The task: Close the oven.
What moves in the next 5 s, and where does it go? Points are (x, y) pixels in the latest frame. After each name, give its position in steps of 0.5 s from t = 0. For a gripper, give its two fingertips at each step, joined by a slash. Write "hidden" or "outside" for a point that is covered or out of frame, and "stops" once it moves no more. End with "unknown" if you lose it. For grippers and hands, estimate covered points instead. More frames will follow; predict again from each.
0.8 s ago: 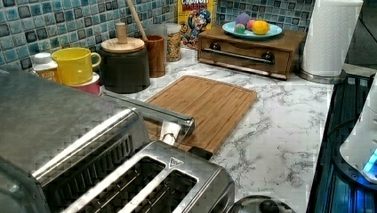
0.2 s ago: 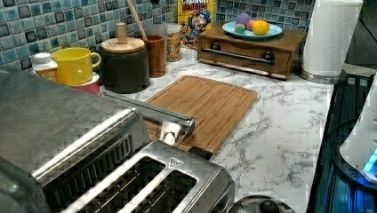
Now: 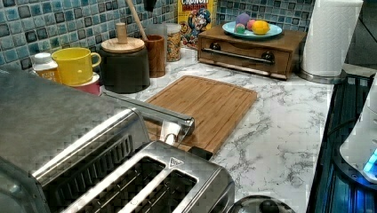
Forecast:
glass oven door with metal handle: (141, 128) (141, 128) (141, 128) (141, 128) (141, 128) (141, 128) (141, 128) (141, 128) (141, 128) (141, 127) (137, 120)
black robot gripper: (149, 12)/(156, 2) (168, 40)/(175, 28) (164, 54)/(171, 41) (164, 75)/(171, 62) (164, 97)/(171, 82) (163, 115)/(169, 100) (158, 120)/(163, 106) (151, 118)/(158, 105) (150, 117)/(157, 105) (150, 115)/(157, 103) (145, 103)/(152, 92)

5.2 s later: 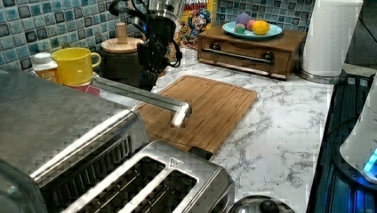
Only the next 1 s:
glass oven door with metal handle: (135, 117) (125, 110) (113, 106)
black robot gripper: (143, 98)/(149, 86) (128, 88)/(133, 78) (104, 84)/(110, 74)

